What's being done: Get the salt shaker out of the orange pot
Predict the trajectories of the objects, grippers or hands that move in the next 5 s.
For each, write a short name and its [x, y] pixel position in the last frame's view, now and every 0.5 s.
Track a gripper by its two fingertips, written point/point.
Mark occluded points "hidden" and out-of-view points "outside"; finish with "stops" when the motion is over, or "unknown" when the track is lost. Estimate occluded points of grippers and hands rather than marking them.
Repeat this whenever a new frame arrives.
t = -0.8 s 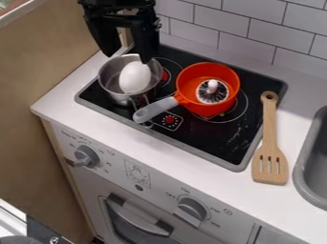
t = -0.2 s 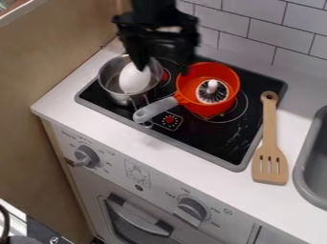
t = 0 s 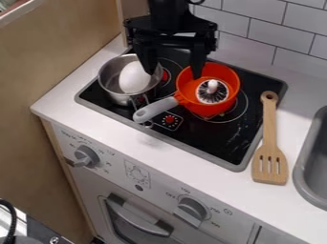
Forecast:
white and black mushroom-shaped shaker: [212, 92] [212, 92] [212, 92] [212, 92] [212, 92] [212, 92] [210, 92] [208, 94] [211, 95] [215, 79] [209, 63]
black robot gripper: [151, 74]/[197, 78] [164, 77]/[211, 82] [179, 79]/[225, 85] [194, 79]/[238, 86] [197, 81]/[240, 88] [195, 85]/[237, 92] [191, 91]/[232, 97] [191, 94]/[228, 100] [194, 94]/[228, 99] [197, 79]/[235, 85] [191, 63]/[229, 69]

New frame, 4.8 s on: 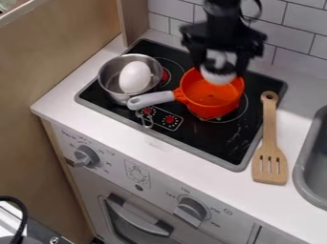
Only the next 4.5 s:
white and black mushroom-shaped shaker: [218, 70] [195, 52] [173, 34] [184, 45] [200, 56] [201, 57] stops
black robot gripper: [199, 70]/[239, 76] [180, 52]/[215, 59] [160, 33]/[191, 41] [171, 43]/[201, 51] [186, 55]/[215, 62] [184, 58]/[217, 63] [185, 58]/[219, 64] [172, 50]/[207, 55] [150, 48]/[185, 54] [135, 46]/[176, 51]

